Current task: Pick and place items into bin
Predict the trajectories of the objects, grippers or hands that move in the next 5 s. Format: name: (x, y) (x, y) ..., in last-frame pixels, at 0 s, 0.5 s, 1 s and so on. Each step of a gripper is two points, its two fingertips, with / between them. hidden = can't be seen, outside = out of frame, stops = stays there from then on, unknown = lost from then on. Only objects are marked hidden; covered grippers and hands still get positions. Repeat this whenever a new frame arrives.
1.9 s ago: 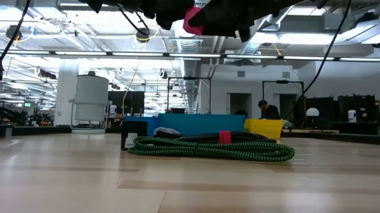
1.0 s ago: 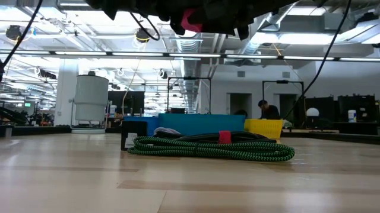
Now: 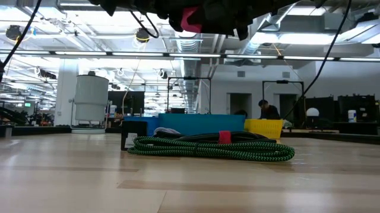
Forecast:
robot's left gripper: (209, 7)/(207, 0) (205, 8)/(202, 1) (205, 8)/(202, 1) (205, 7)/(202, 0) (206, 6)/outside (205, 2)/outside (201, 11)/(198, 6) (196, 6)/(193, 1) (196, 10)/(193, 5) stops

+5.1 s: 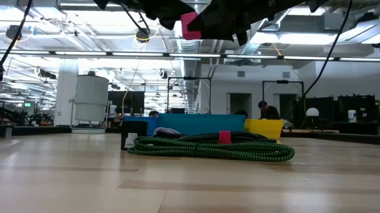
pink wall charger: (191, 26) (192, 30) (190, 31) (189, 31) (185, 33) (173, 45) (153, 71) (148, 101) (146, 106) hidden hidden
robot's left gripper: (194, 13)/(193, 11) (199, 17)/(199, 17) (198, 16)/(198, 16) (197, 16)/(197, 16) (195, 22)/(195, 22) (177, 33)/(177, 33) (158, 66)/(158, 66) (155, 96)/(155, 96) (152, 103)/(153, 103) (153, 104)/(156, 104) (159, 59)/(161, 57)
robot's right gripper: (190, 31)/(194, 37) (190, 34)/(195, 39) (189, 34)/(194, 40) (186, 24)/(193, 34) (187, 33)/(195, 42) (188, 41)/(197, 49) (195, 62)/(204, 67) (199, 70)/(208, 73) (201, 73)/(210, 76) (201, 74)/(210, 76) (201, 77)/(211, 82)

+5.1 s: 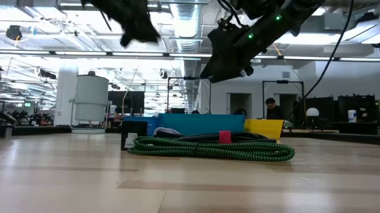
robot's left gripper: (157, 41)/(159, 38) outside (119, 6)/outside (120, 55)/(119, 48) (125, 77)/(121, 70) (116, 108)/(106, 101) (109, 152)/(98, 154) (112, 149)/(98, 152) (120, 148)/(107, 150) (118, 150)/(105, 152) (121, 147)/(99, 149)
robot's right gripper: (202, 78)/(210, 82) (224, 47)/(230, 53) (234, 46)/(241, 51) (239, 46)/(247, 48) (241, 48)/(250, 50) (245, 50)/(253, 53) (247, 50)/(255, 53) (251, 54)/(258, 56) stops

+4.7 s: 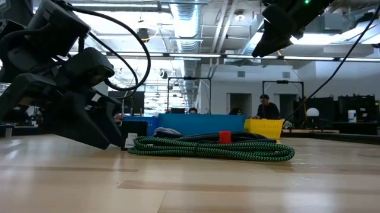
green braided cable bundle: (211, 149) (211, 149) (211, 149) (211, 149) (211, 149) (211, 149) (211, 149) (221, 151) (227, 151) stops
robot's left gripper: (116, 151)/(100, 153) (128, 144)/(108, 148) (130, 143)/(112, 147) (143, 137)/(127, 141) (146, 133)/(129, 135) (149, 130)/(133, 131) (149, 130)/(134, 131) (164, 146)/(152, 147) (157, 154)/(144, 154) (150, 161)/(134, 165) (147, 163)/(133, 167)

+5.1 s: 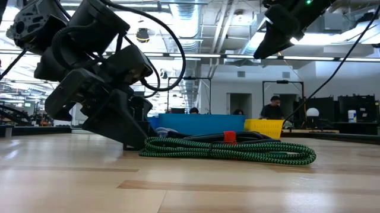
black power adapter: (136, 135) (122, 134) (97, 121) (118, 81) (136, 61) (144, 70) (150, 80) (150, 84) hidden hidden hidden
robot's left gripper: (146, 163)/(134, 167) (134, 163)/(121, 165) (121, 135)/(113, 138) (134, 90)/(133, 91) (144, 66)/(148, 67) (149, 77)/(154, 77) (149, 87)/(155, 88) (146, 93)/(152, 94) (148, 93)/(155, 95) (156, 65)/(160, 62) (126, 3)/outside
robot's right gripper: (255, 58)/(260, 58) (254, 57)/(260, 57) (243, 53)/(251, 53) (243, 54)/(251, 54) (243, 55)/(251, 55) (244, 58)/(252, 57) (244, 59)/(252, 58) (244, 58)/(252, 58) (243, 58)/(252, 58) (240, 53)/(249, 57) (240, 58)/(245, 65)

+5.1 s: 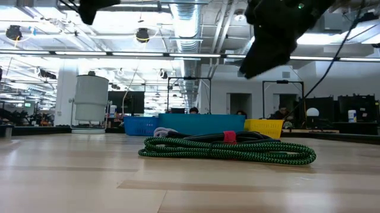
green braided cable bundle: (227, 151) (227, 151) (227, 151) (227, 151) (227, 151) (227, 151) (215, 133) (193, 102) (172, 70) (201, 89) hidden
robot's left gripper: (120, 1)/outside (104, 6)/outside (102, 11)/outside (100, 15)/(95, 3) (99, 17)/(95, 5) (99, 17)/(95, 5) (99, 17)/(95, 5) (98, 19)/(94, 7) (99, 17)/(96, 4) (101, 17)/(98, 4) (102, 21)/(101, 10)
robot's right gripper: (242, 71)/(246, 77) (244, 43)/(245, 66) (227, 103)/(232, 113) (236, 131)/(238, 132) (234, 137)/(236, 136) (248, 154)/(247, 150) (252, 158)/(252, 158) (196, 92)/(196, 93) (184, 74)/(184, 74) (208, 84)/(208, 84) (214, 95)/(215, 94)

